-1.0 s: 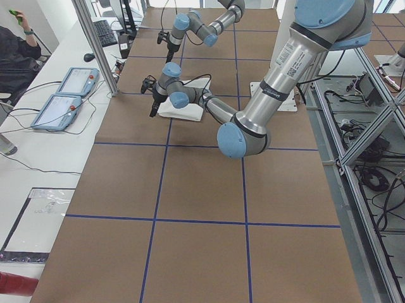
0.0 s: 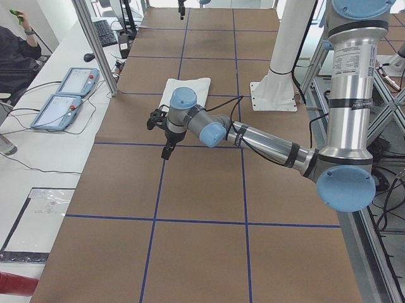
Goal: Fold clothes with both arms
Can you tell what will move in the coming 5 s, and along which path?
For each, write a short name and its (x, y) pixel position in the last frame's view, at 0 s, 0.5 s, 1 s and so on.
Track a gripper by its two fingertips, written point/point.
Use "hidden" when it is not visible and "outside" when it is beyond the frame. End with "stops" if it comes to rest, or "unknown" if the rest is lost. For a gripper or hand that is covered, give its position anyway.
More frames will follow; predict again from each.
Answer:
robot's left gripper: (166, 158)/(175, 143) (172, 192)/(177, 173) (188, 203)/(189, 182) (198, 213)/(197, 191) (202, 218)/(201, 195) (199, 228)/(201, 204) (198, 228)/(200, 204) (196, 227)/(199, 203) (195, 227)/(199, 203) (197, 228)/(200, 204) (199, 230)/(202, 206)
robot's right gripper: (182, 20)/(180, 14) (200, 7)/(198, 1) (205, 3)/outside (208, 3)/outside (209, 4)/outside (209, 5)/outside (209, 5)/outside (209, 4)/outside (210, 6)/(208, 0) stops

